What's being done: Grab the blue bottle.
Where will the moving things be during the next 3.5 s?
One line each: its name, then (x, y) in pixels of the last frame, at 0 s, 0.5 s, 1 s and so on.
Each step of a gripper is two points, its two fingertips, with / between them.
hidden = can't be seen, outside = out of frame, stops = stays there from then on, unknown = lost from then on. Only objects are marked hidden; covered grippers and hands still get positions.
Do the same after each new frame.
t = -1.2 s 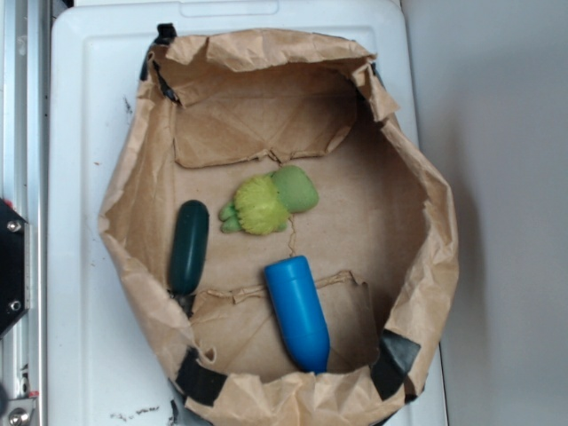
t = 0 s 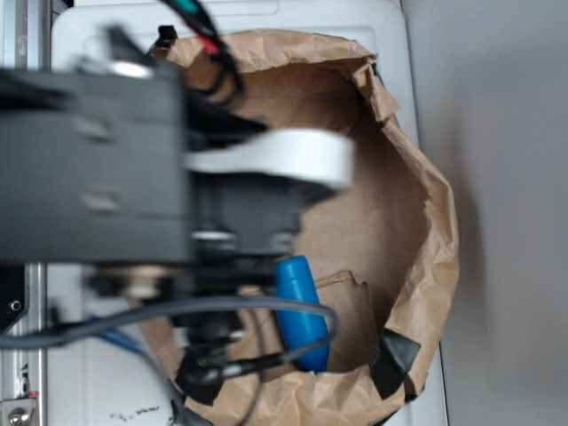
blue bottle: (298, 315) (298, 315) (298, 315) (298, 315) (299, 321) (300, 326) (326, 272) (352, 217)
black robot gripper: (217, 297)/(213, 160) (240, 288)/(236, 155) (253, 297)/(256, 169) (268, 310)/(318, 222) (268, 319)/(326, 268) (271, 327)/(317, 301) (302, 276)/(339, 248) (330, 226)/(364, 193)

